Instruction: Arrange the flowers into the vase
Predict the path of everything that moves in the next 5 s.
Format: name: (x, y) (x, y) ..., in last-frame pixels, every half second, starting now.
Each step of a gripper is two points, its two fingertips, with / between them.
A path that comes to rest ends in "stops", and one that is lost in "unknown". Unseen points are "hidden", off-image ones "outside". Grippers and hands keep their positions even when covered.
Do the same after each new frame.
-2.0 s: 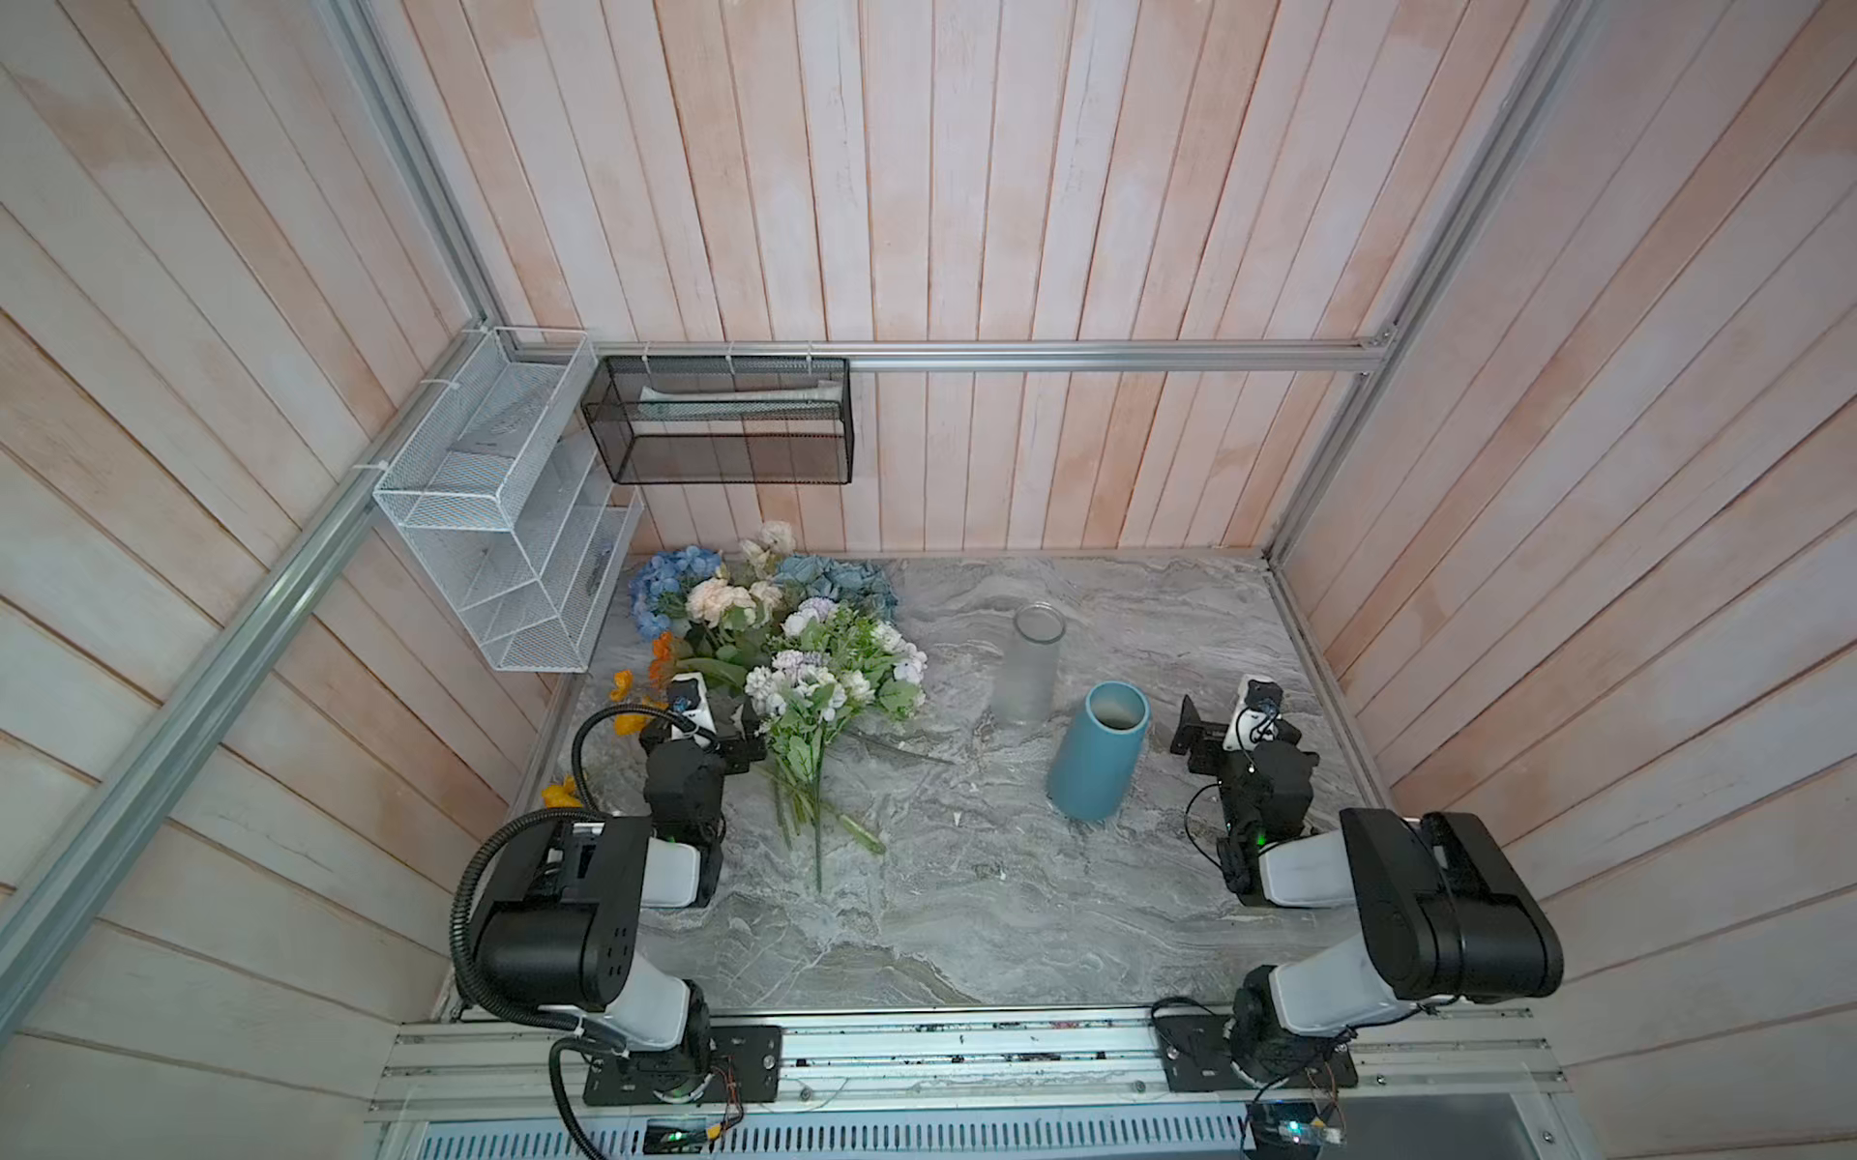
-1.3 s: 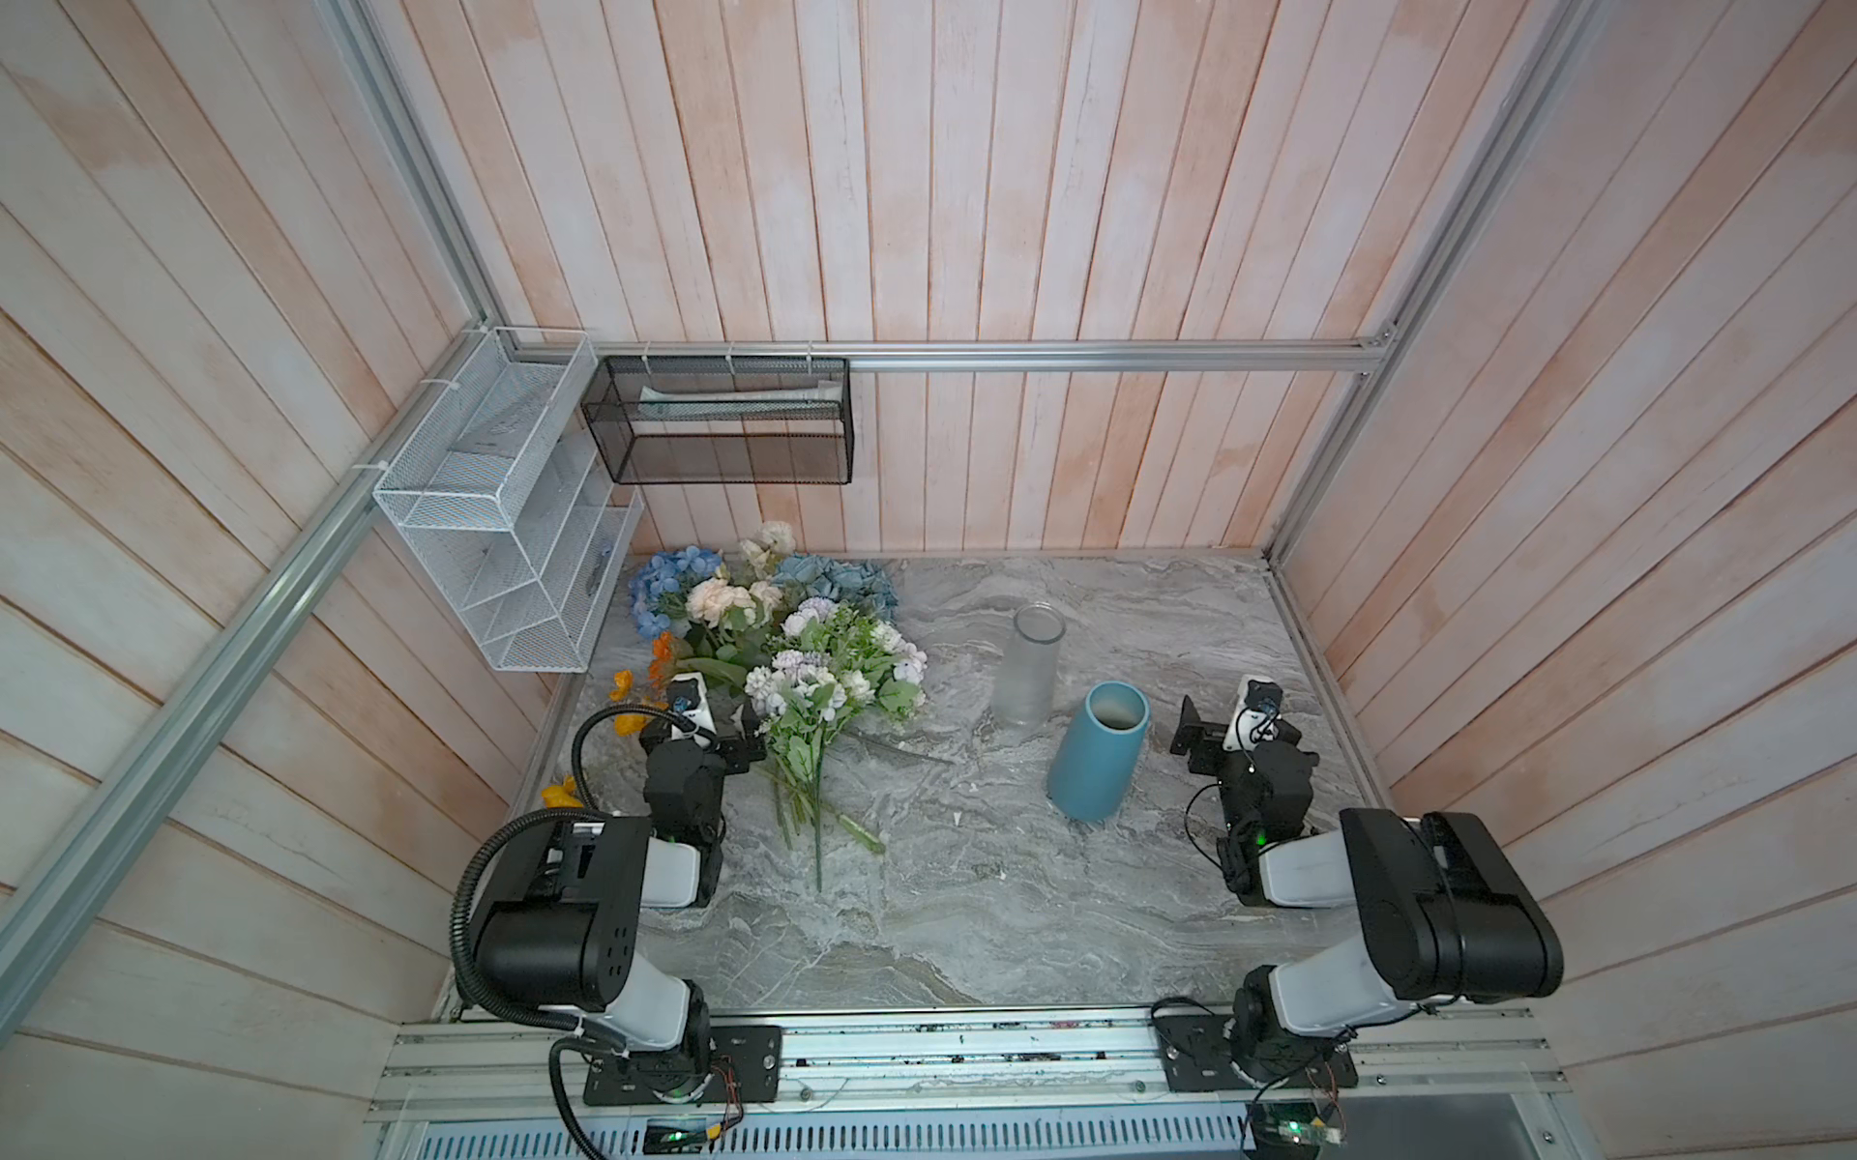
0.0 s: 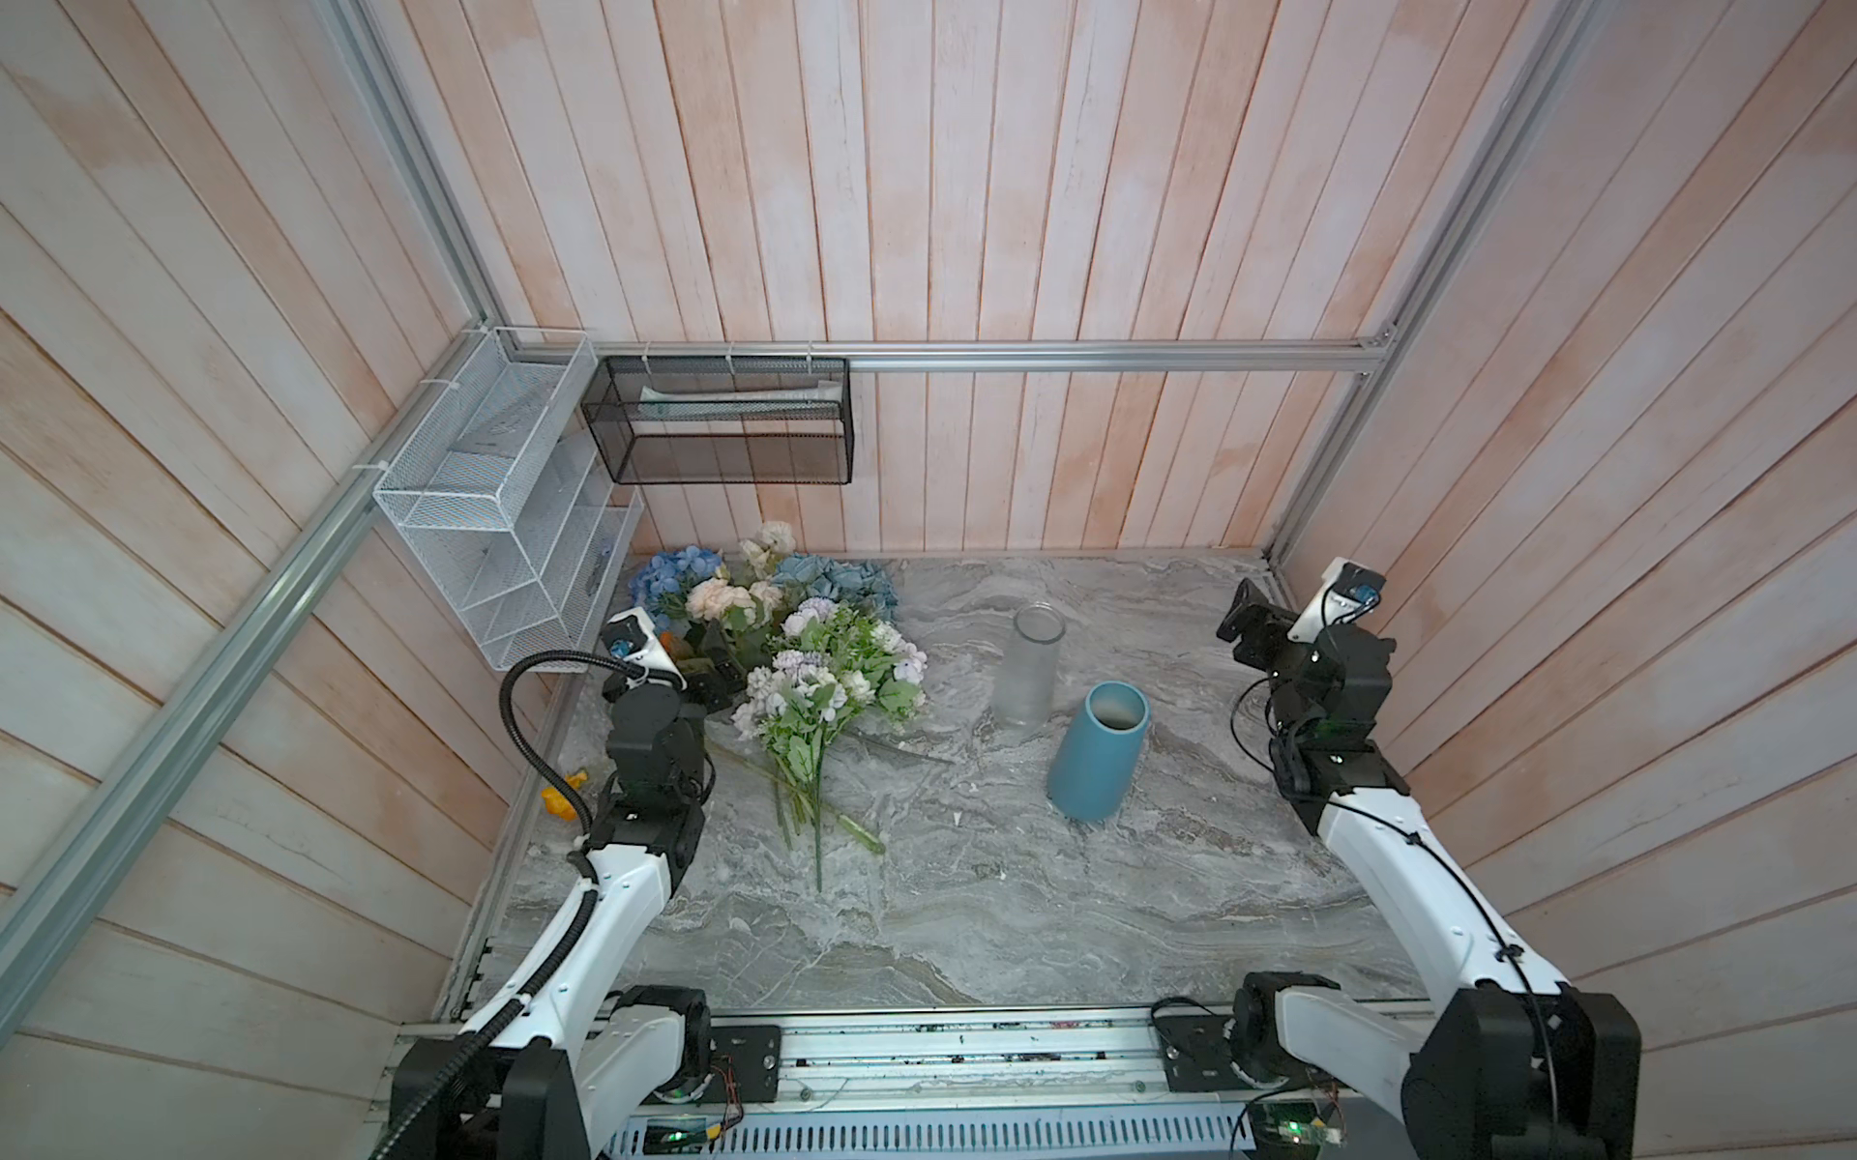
white and purple flower bouquet: (807, 725) (807, 725) (807, 725) (807, 725) (804, 724) (800, 688) (814, 611) (891, 560) (969, 510) (972, 513) (1077, 447)
robot's left gripper: (648, 647)/(718, 623) (761, 660)/(833, 652) (766, 779)/(820, 765) (805, 856)/(835, 849) (815, 846)/(828, 843) (824, 833)/(828, 832) (841, 712)/(844, 711) (935, 640)/(938, 641) (975, 659)/(978, 661) (946, 638)/(995, 676) (849, 675)/(913, 678)
robot's right gripper: (1243, 582)/(1314, 607) (1018, 601)/(1084, 585) (908, 708)/(960, 686) (895, 718)/(946, 701) (896, 722)/(946, 704) (904, 712)/(957, 691) (956, 641)/(1004, 623) (938, 637)/(963, 596) (946, 621)/(959, 601) (955, 612)/(956, 609) (1047, 535)/(1050, 533)

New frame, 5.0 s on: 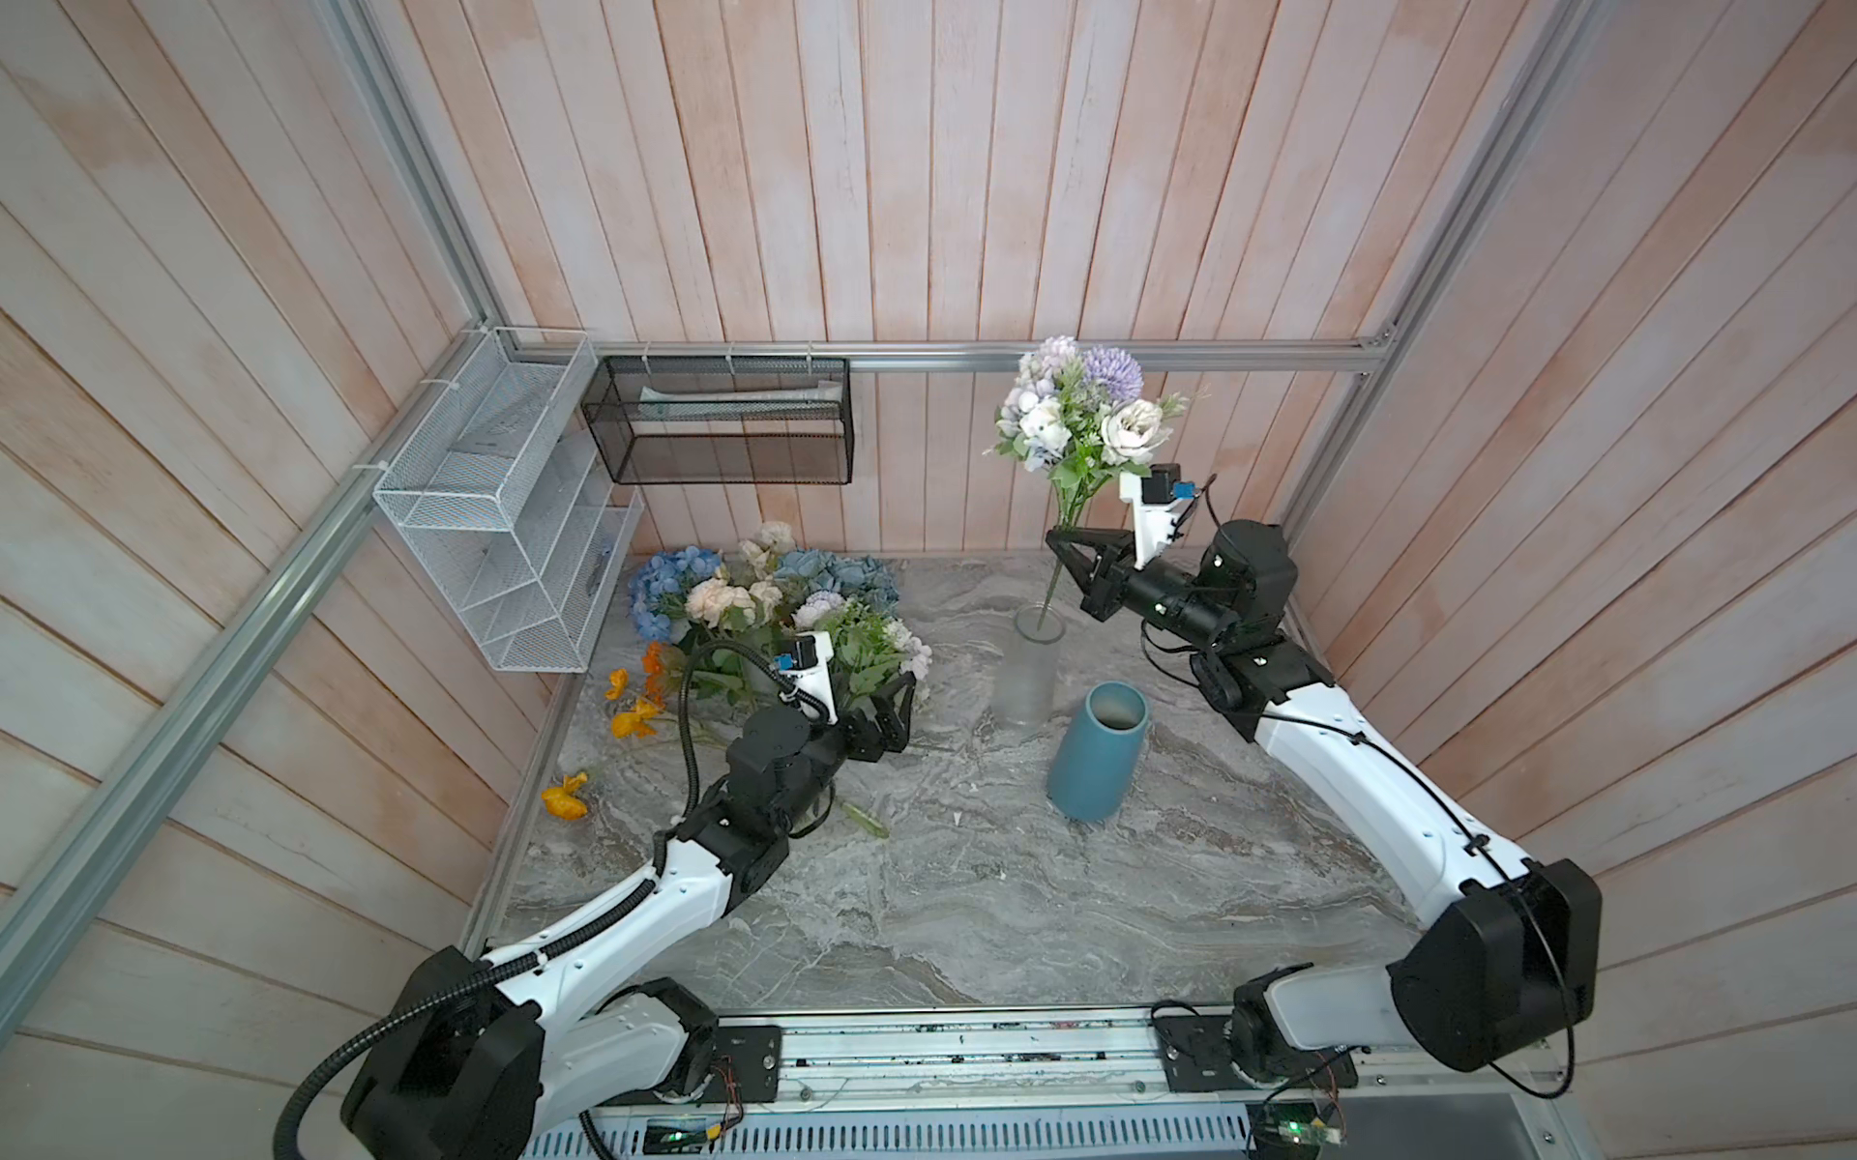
white and purple flower bouquet: (1077, 447) (1056, 469) (1030, 513) (1024, 542) (1010, 577) (1017, 589) stops
teal vase: (1100, 751) (1100, 751) (1100, 751) (1100, 751) (1100, 751) (1100, 751) (1100, 751) (1100, 751) (1100, 751) (1110, 743) (1144, 720)
robot's left gripper: (850, 675)/(913, 678) (847, 685)/(910, 686) (852, 693)/(915, 693) (857, 696)/(918, 696) (856, 693)/(917, 693) (856, 693)/(917, 692) (830, 680)/(891, 674) (778, 697)/(836, 679) stops
robot's right gripper: (1047, 535)/(1050, 534) (1042, 527)/(1045, 525) (1028, 576)/(1031, 574) (1026, 607)/(1038, 601) (1030, 609)/(1051, 598) (1066, 601)/(1093, 588) (1047, 670)/(1071, 645) (946, 797)/(970, 779) (972, 808)/(1002, 793) (1005, 793)/(1036, 784) (1056, 770)/(1088, 769)

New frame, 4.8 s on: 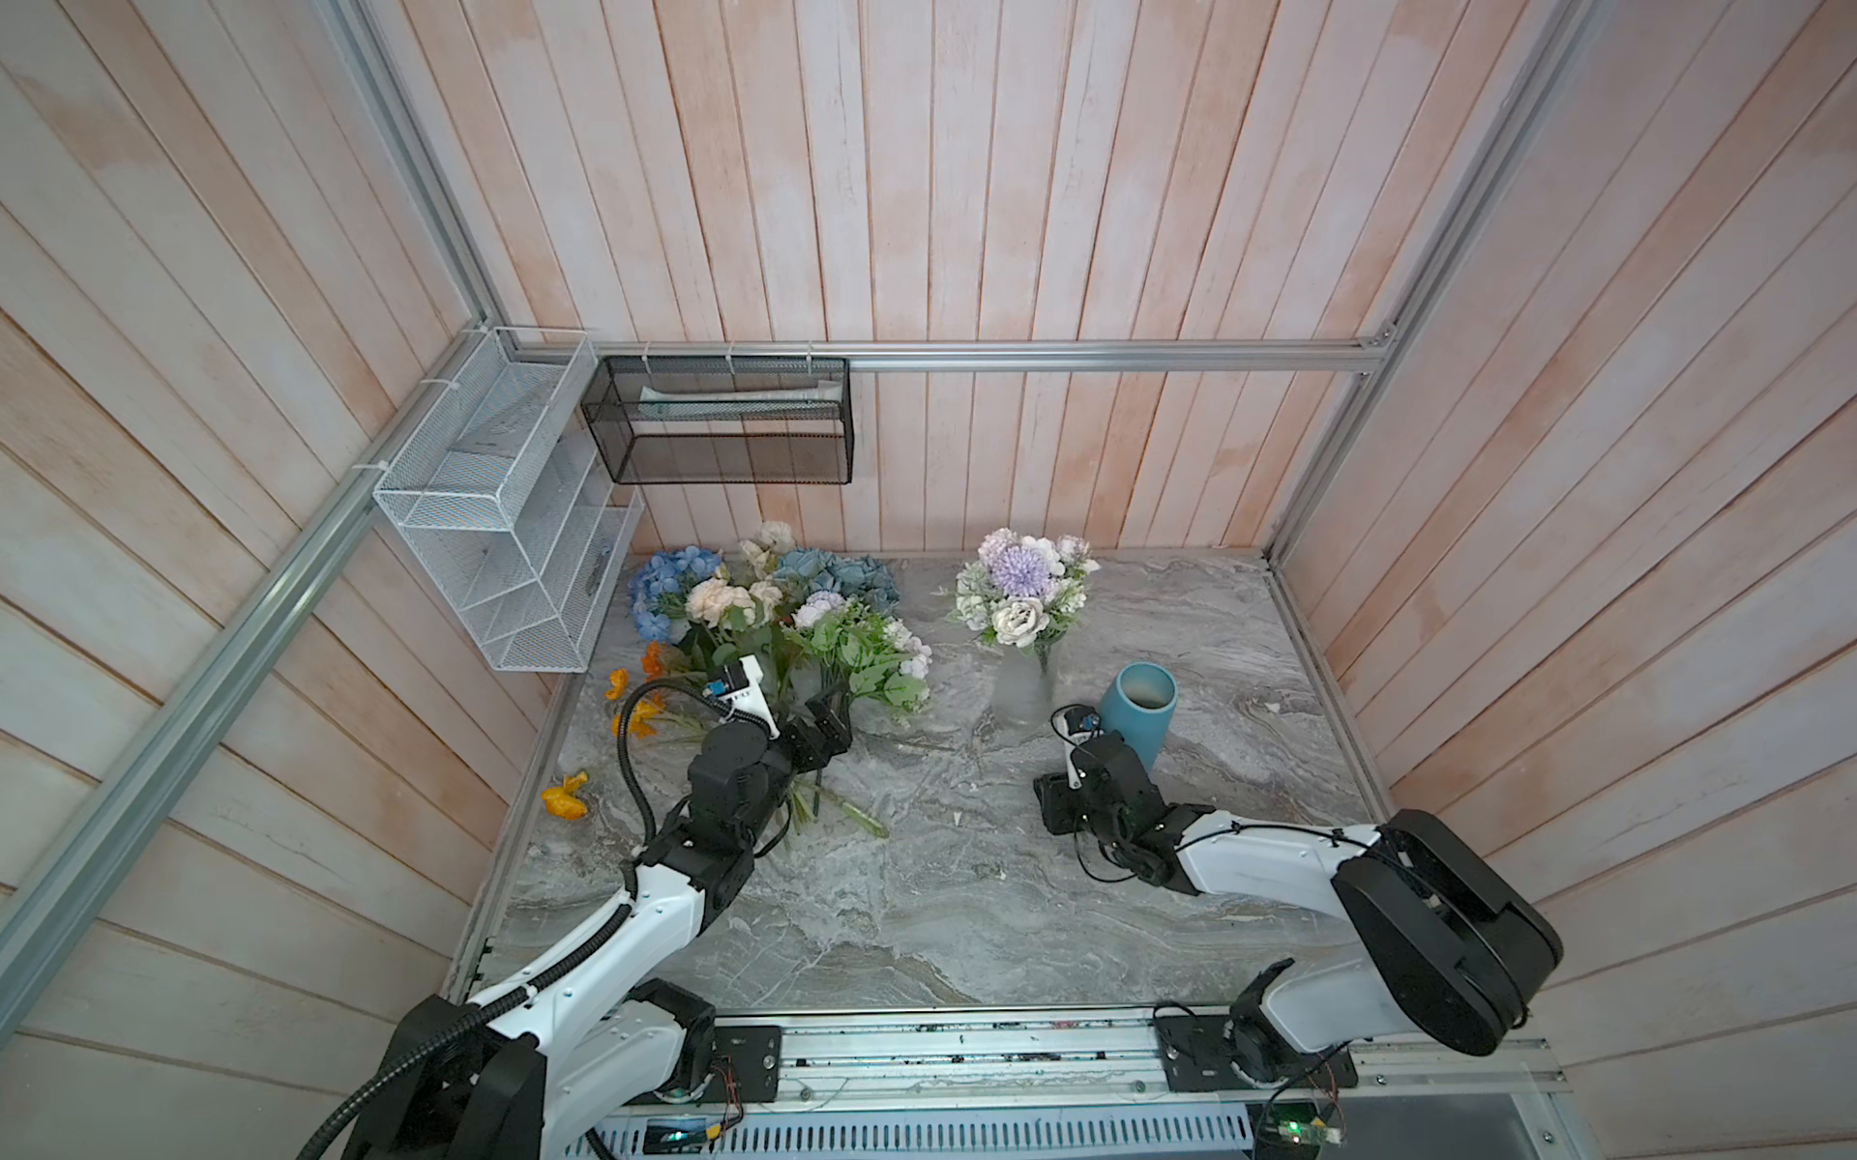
yellow poppy stem: (685, 754) (685, 754) (685, 754) (685, 754) (685, 754) (685, 752) (685, 747) (687, 735) (698, 728) (710, 721) (752, 683)
teal vase: (1126, 731) (1171, 704) (1198, 687) stops
robot's left gripper: (787, 704)/(844, 686) (784, 701)/(842, 684) (760, 708)/(823, 691) (704, 720)/(760, 687) (719, 772)/(755, 732) (737, 752)/(754, 727) (740, 749)/(752, 732) (741, 743)/(743, 740) (726, 740)/(727, 738) (735, 729)/(736, 727) (819, 704)/(820, 703)
robot's right gripper: (1036, 783)/(1067, 779) (1081, 745)/(1112, 749) (1094, 708)/(1127, 713) (1076, 656)/(1133, 656) (1092, 633)/(1153, 631) (1089, 635)/(1150, 633) (1101, 631)/(1165, 630) (1107, 628)/(1171, 628) (1106, 627)/(1170, 626) (1103, 627)/(1166, 626) (1079, 632)/(1140, 621)

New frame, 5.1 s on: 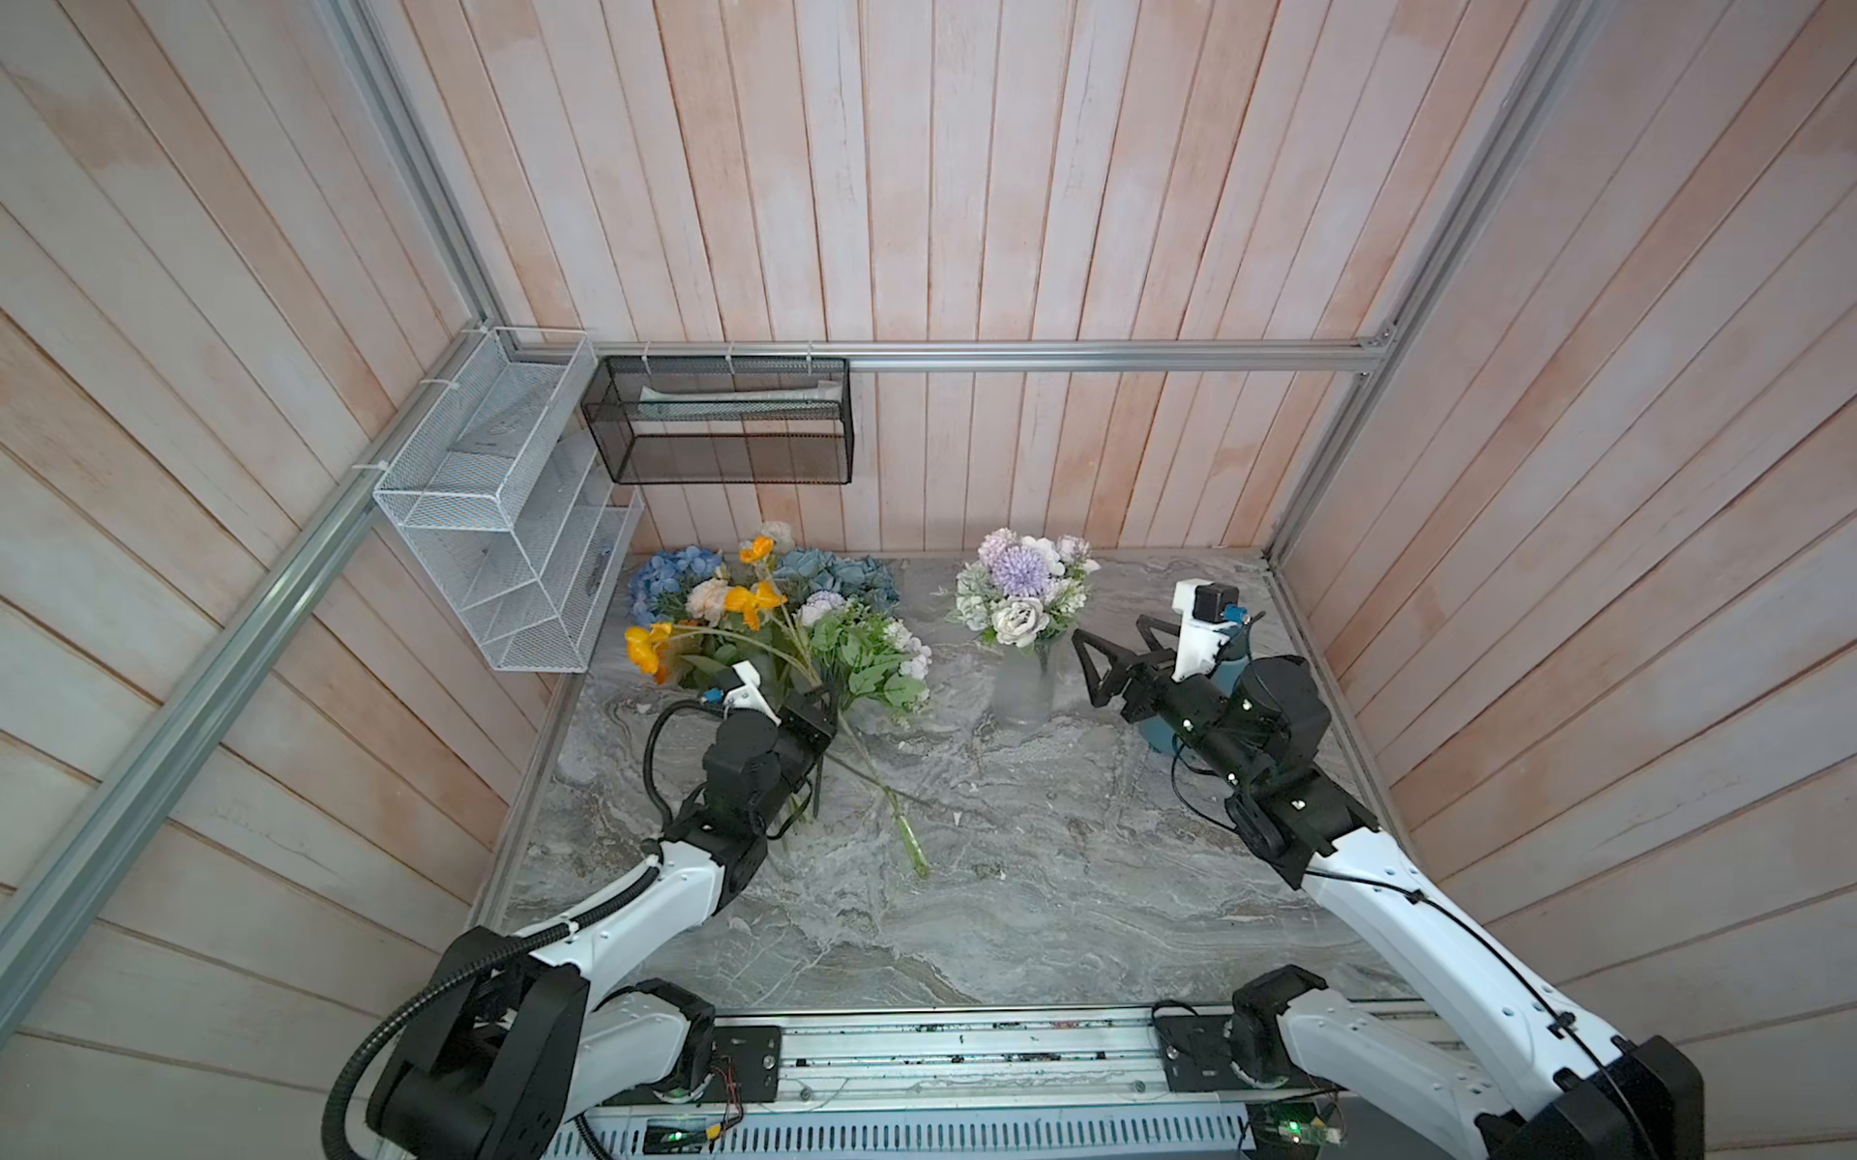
yellow poppy stem: (769, 667) (812, 551) (818, 528) (836, 533) (861, 535) (940, 513) (1144, 444) (1222, 441) (1237, 423) (1243, 394) (1233, 388)
robot's left gripper: (834, 689)/(835, 687) (880, 609)/(882, 609) (889, 609)/(892, 610) (915, 630)/(918, 632) (908, 620)/(928, 639) (859, 625)/(916, 654) (947, 699)/(1004, 729) (983, 632)/(1040, 654) (978, 589)/(1036, 606) (982, 572)/(1040, 591) (986, 567)/(1043, 587)
robot's right gripper: (1077, 633)/(1138, 620) (1007, 653)/(1054, 611) (904, 713)/(928, 665) (881, 708)/(890, 679) (882, 695)/(883, 692) (957, 666)/(959, 663) (1110, 605)/(1114, 604) (1152, 601)/(1156, 601) (1151, 583)/(1155, 583) (1133, 558)/(1137, 556) (1123, 546)/(1127, 545)

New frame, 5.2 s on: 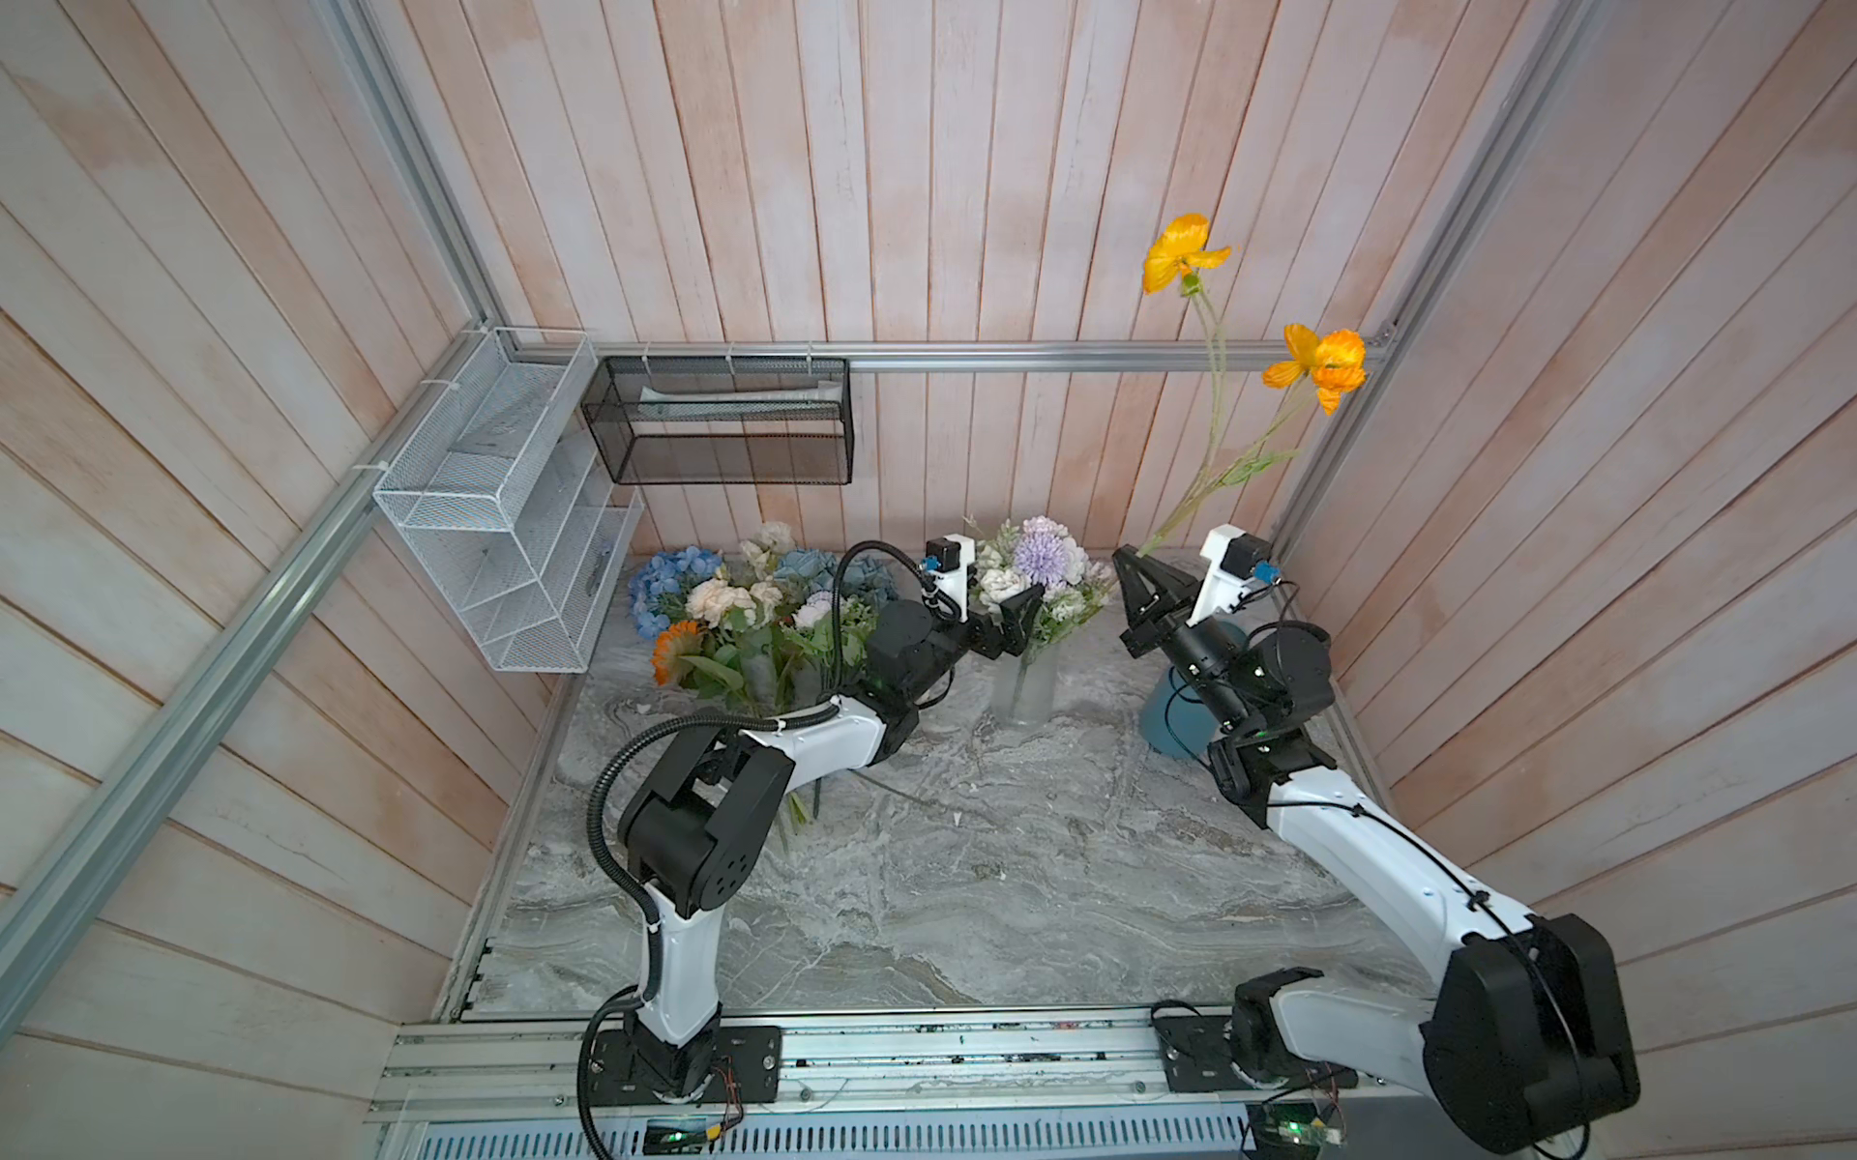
yellow poppy stem: (1225, 391) (1230, 391) (1227, 391) (1229, 391) (1218, 394) (1148, 420) (1110, 449) (1100, 472) (1070, 470) (1043, 467) (1084, 443)
robot's left gripper: (986, 567)/(1043, 588) (978, 587)/(1032, 617) (997, 597)/(1050, 627) (993, 575)/(1045, 594) (994, 559)/(1044, 575) stops
robot's right gripper: (1118, 551)/(1121, 550) (1123, 546)/(1127, 544) (1122, 546)/(1125, 545) (1121, 547)/(1125, 546) (1119, 545)/(1123, 544) (1061, 562)/(1065, 560) (1054, 574)/(1058, 572) (1053, 589)/(1057, 587) (1031, 587)/(1036, 584) (1021, 588)/(1036, 578) (1023, 589)/(1055, 570)

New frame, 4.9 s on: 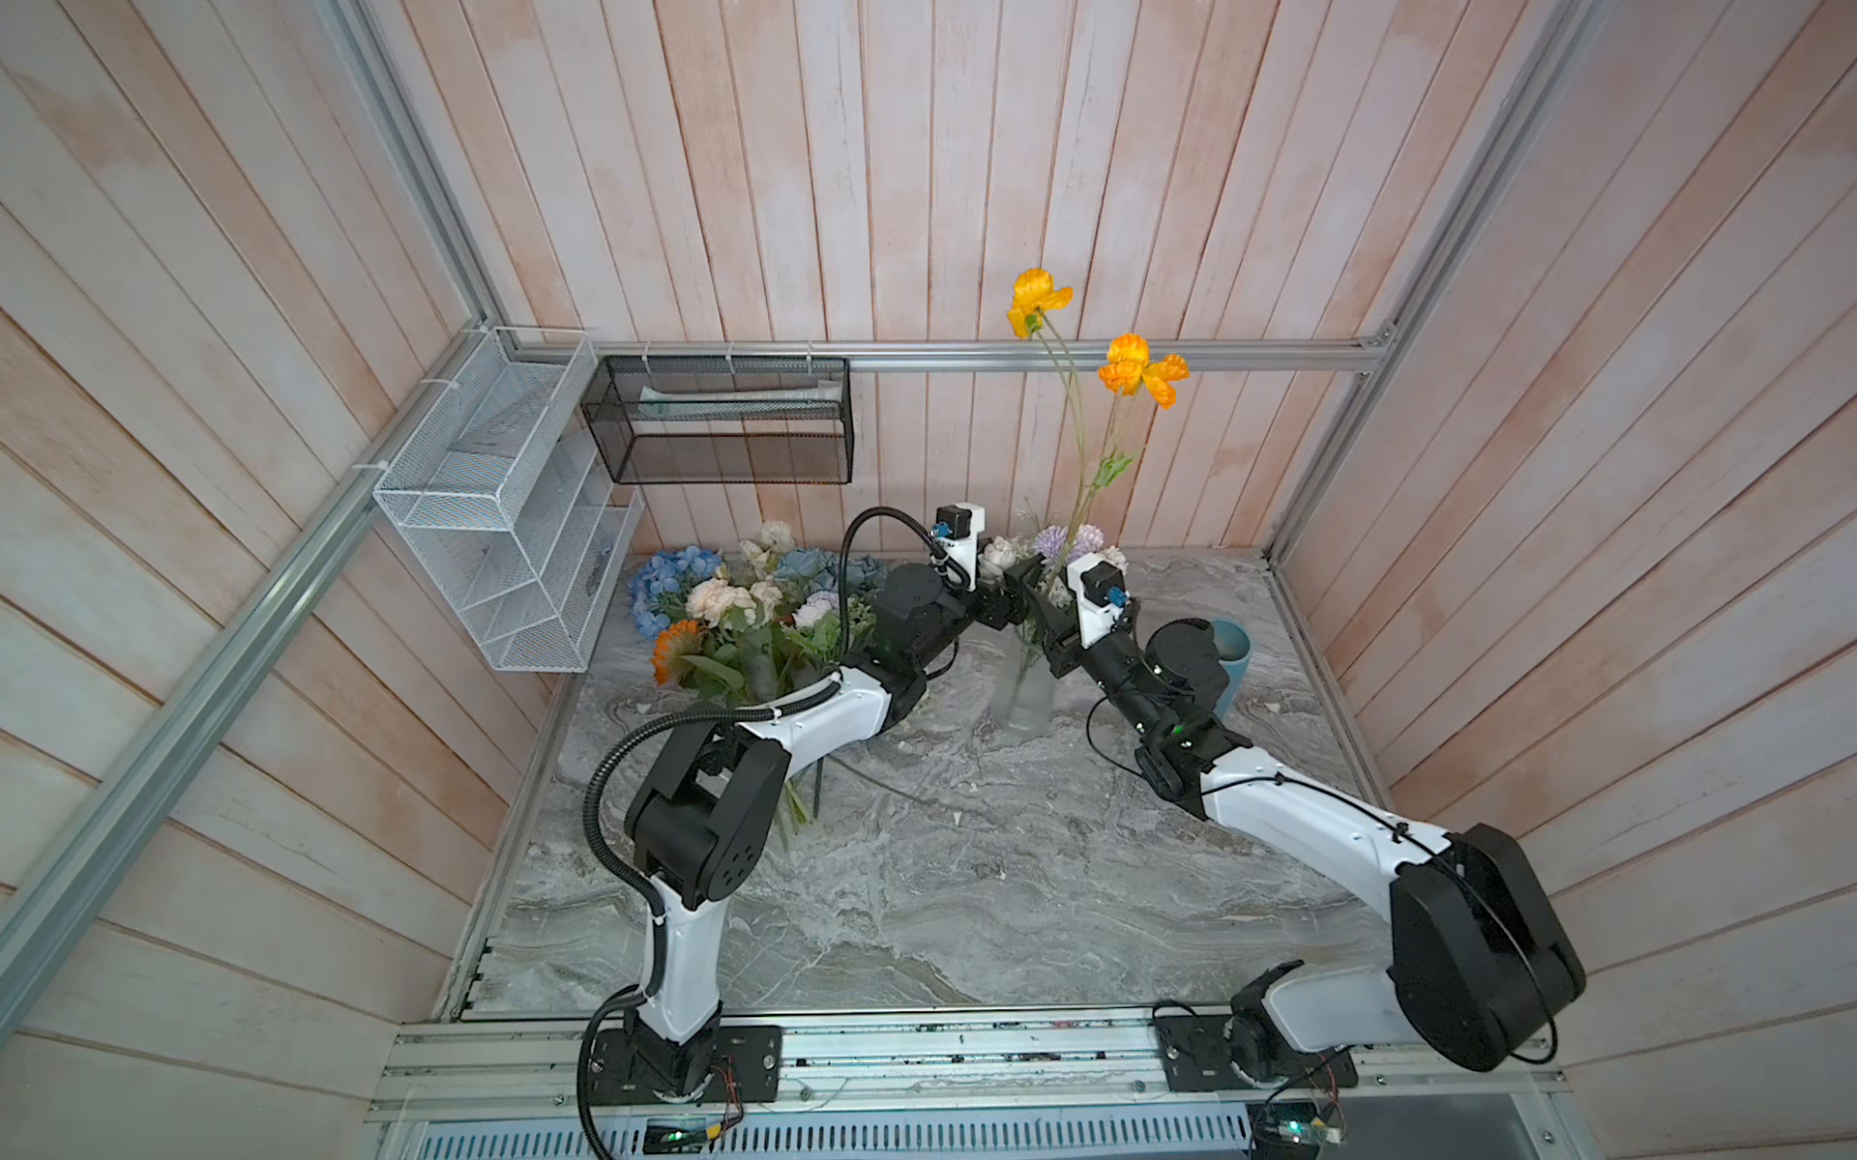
yellow poppy stem: (1085, 444) (1079, 441) (1071, 444) (1062, 440) (1083, 432) (1129, 425) (1093, 456) (1036, 542) stops
robot's left gripper: (995, 542)/(1045, 559) (1001, 548)/(1051, 567) (1000, 556)/(1050, 576) (1004, 551)/(1052, 572) (1003, 553)/(1050, 574) (1000, 563)/(1047, 583) (997, 561)/(1045, 580) (992, 558)/(1043, 579) (969, 575)/(1027, 597) (860, 614)/(925, 625) (758, 687)/(818, 673)
robot's right gripper: (1022, 589)/(1053, 570) (1031, 565)/(1066, 545) (1050, 532)/(1057, 528) (1042, 535)/(1045, 532) (1055, 526)/(1058, 524) (1079, 518)/(1082, 517) (1049, 539)/(1053, 537) (1038, 547)/(1074, 533) (1042, 588)/(1106, 562) (1042, 645)/(1108, 615) (963, 709)/(1020, 676)

